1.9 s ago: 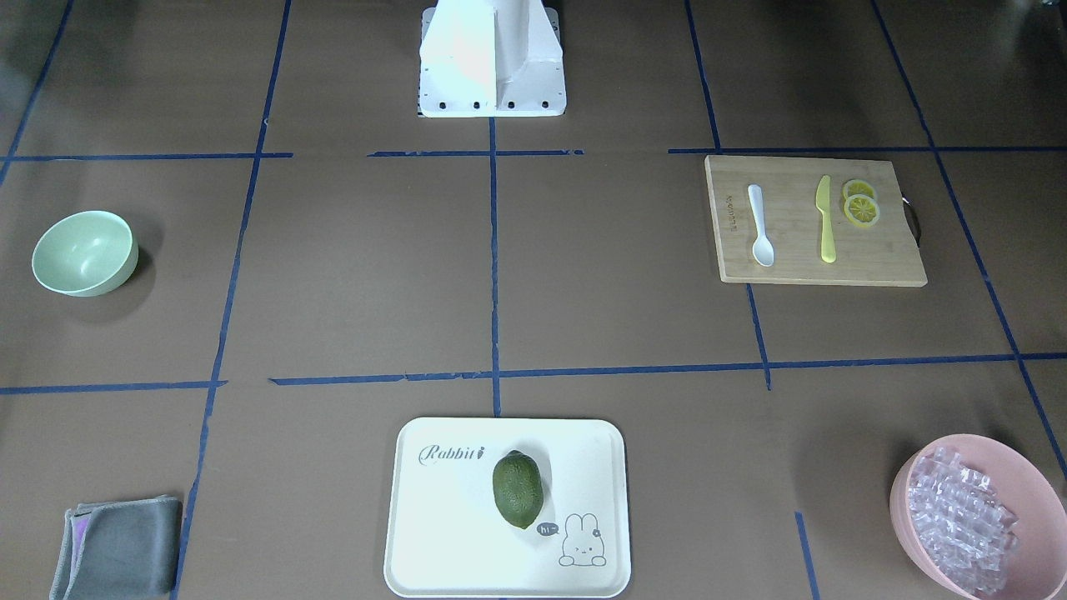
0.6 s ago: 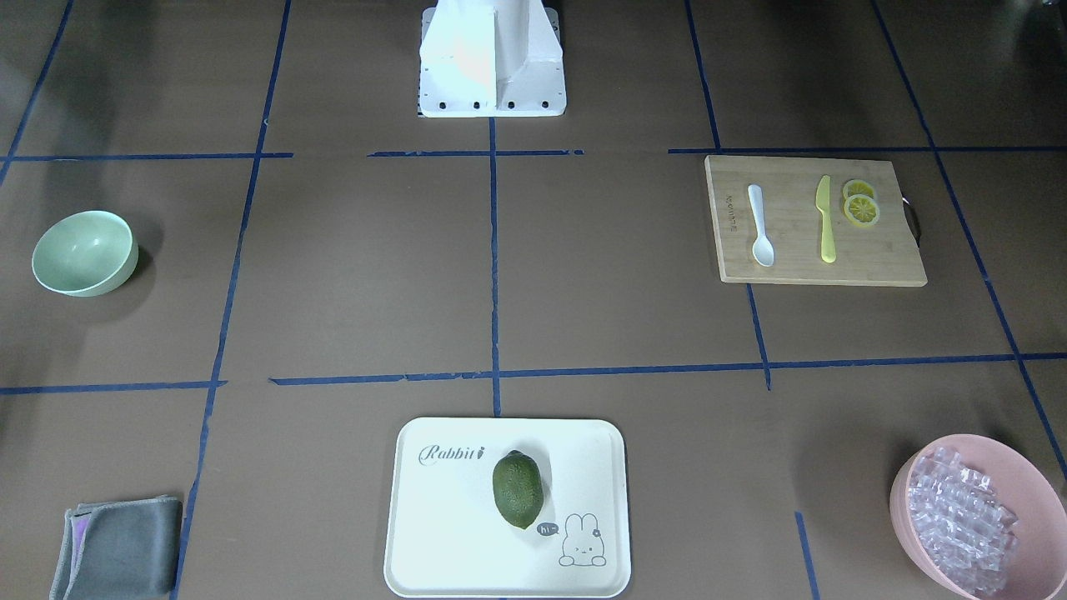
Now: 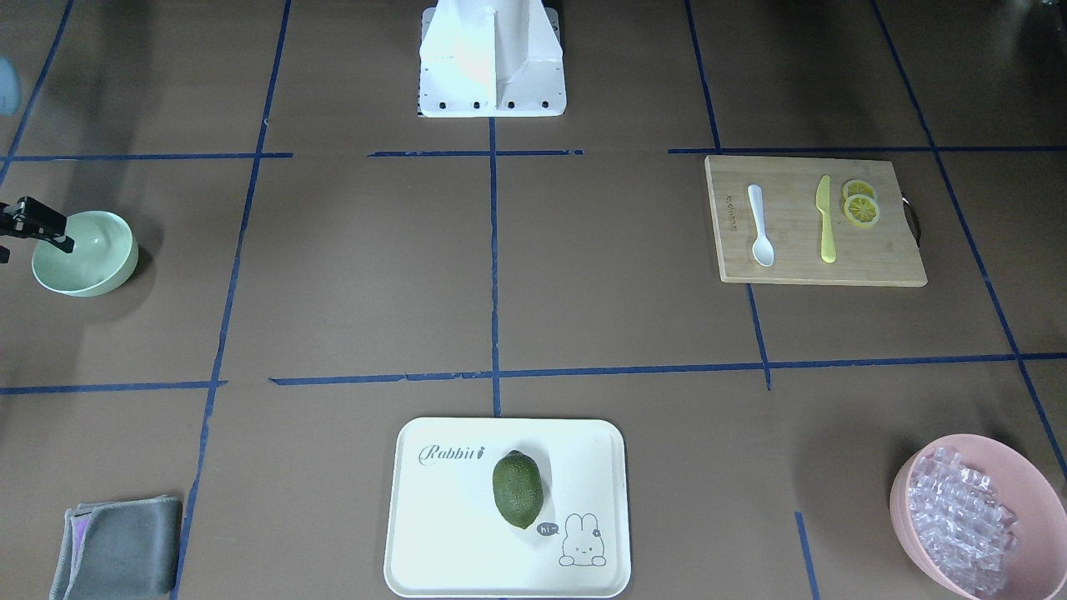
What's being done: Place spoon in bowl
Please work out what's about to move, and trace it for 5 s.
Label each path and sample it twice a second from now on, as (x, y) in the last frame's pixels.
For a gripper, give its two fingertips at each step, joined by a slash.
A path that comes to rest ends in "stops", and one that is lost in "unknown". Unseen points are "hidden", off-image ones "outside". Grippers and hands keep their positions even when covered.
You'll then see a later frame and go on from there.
mint green bowl: (85, 253) (85, 253) (128, 255) (204, 259) (301, 259) (399, 254) (469, 252) (493, 252) stops
robot's right gripper: (72, 248)/(13, 258) (73, 247)/(26, 255) (54, 250)/(50, 251) (107, 252)/(104, 252) (262, 256)/(260, 256) (397, 235)/(394, 234) (455, 236)/(453, 235) (470, 238)/(442, 233) (413, 243)/(355, 236) (213, 255)/(142, 261) outside

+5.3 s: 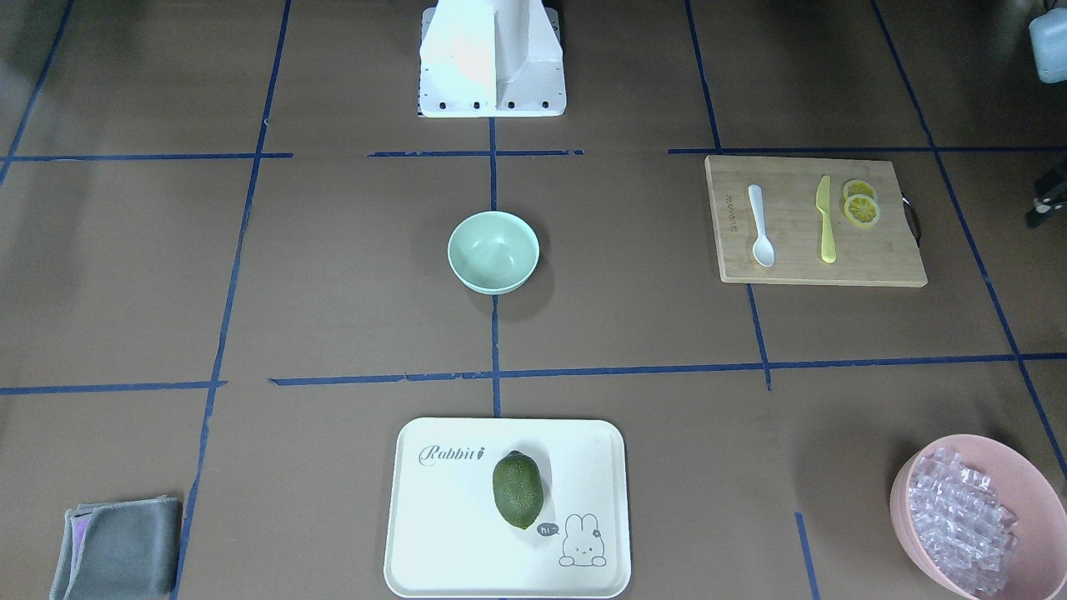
white plastic spoon: (760, 227) (760, 227) (760, 227) (760, 227) (760, 227) (760, 227) (759, 227) (752, 228) (728, 226) (641, 217) (577, 217)
robot's left gripper: outside/(1032, 225) (970, 266)/(904, 258) (847, 251)/(789, 248) (806, 225)/(753, 222) (794, 224)/(750, 221) (782, 228)/(749, 226) (775, 232)/(751, 230) (766, 232)/(757, 231) (737, 233)/(728, 231) (649, 229)/(640, 226) (549, 211)/(540, 207)

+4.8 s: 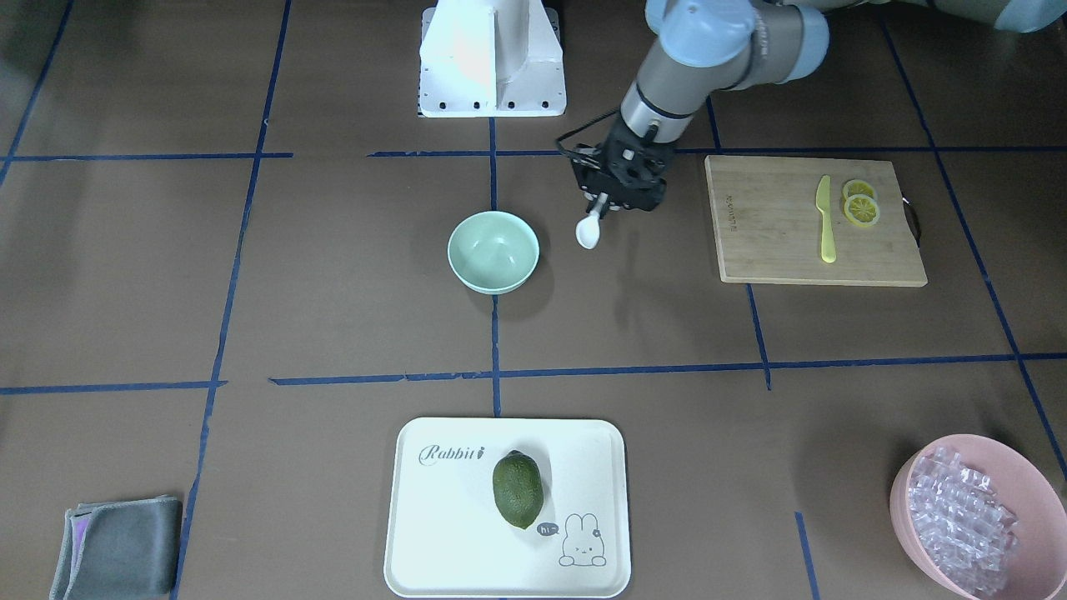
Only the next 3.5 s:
white plastic spoon: (595, 212) (557, 222) (519, 232) (497, 238) stops
robot's left gripper: (600, 217)/(591, 214) (509, 222)/(500, 218) (495, 235)/(486, 231) (508, 242)/(482, 231) (532, 243)/(478, 220) (657, 254)/(597, 231) (856, 277)/(784, 261) outside/(1007, 225)

